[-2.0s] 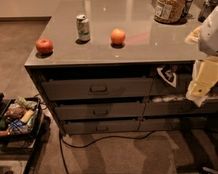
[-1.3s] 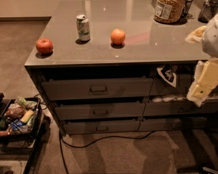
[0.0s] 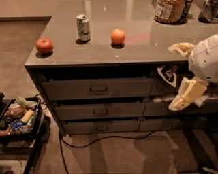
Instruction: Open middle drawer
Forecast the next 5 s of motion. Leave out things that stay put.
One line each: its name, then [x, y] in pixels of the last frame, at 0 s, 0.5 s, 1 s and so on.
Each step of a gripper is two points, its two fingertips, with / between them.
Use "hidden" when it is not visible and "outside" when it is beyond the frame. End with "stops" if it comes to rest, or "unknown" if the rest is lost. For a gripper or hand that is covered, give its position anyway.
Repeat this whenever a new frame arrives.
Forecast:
robot gripper: [169, 49]/[170, 108] [163, 58]/[162, 112] [156, 67]/[154, 117] [152, 76]/[148, 122] [152, 76]/[146, 122] [149, 79]/[144, 123] [143, 89]/[140, 129] [140, 96]/[137, 133] [136, 99]/[134, 135] [134, 103]/[133, 138] [132, 108]/[131, 142]

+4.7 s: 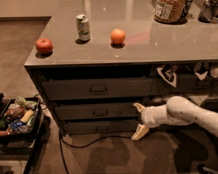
robot gripper: [134, 104]/[133, 139] [131, 110]/[130, 143] [128, 115]/[128, 147] [127, 112]/[126, 144] [125, 109]/[124, 140] [123, 105]/[121, 135] [120, 103]/[118, 133] [118, 102]/[117, 132] [118, 103]/[117, 132] [118, 103]/[117, 132] [116, 100]/[115, 129]

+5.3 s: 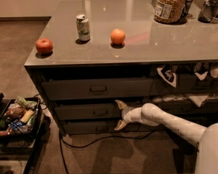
robot gripper: [115, 101]/[115, 129] [116, 101]/[115, 130] [115, 101]/[114, 130] [118, 99]/[116, 128] [120, 98]/[118, 125] [120, 98]/[118, 125] [121, 99]/[119, 125] [120, 101]/[118, 122] [119, 102]/[117, 117] stops

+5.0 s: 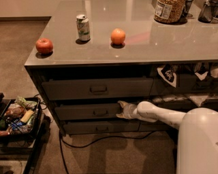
robot gripper: [119, 102]/[117, 115] [119, 102]/[117, 114] [119, 102]/[117, 111] stops

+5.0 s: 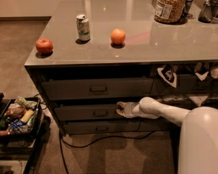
robot gripper: [117, 104]/[117, 110] [117, 105]/[117, 111] [117, 106]/[117, 112] [117, 106]/[117, 115] [118, 103]/[116, 120] [121, 100]/[118, 125] [122, 99]/[118, 126] [122, 99]/[118, 125] [123, 99]/[119, 124] [119, 102]/[118, 119] [118, 103]/[118, 117]

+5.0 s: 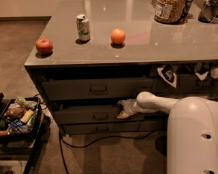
dark gray drawer: [99, 113] [99, 113] [99, 113] [99, 113] [99, 114] [99, 115] [99, 116] [99, 118] [99, 119] [99, 120] [99, 121]
robot gripper: [118, 103]/[118, 117] [118, 104]/[117, 116] [118, 106]/[117, 115] [118, 106]/[117, 115] [118, 106]/[117, 116] [118, 108]/[117, 118] [118, 111]/[117, 120] [119, 114]/[117, 123] [119, 117]/[117, 126] [118, 118]/[116, 128] [118, 120]/[116, 130]

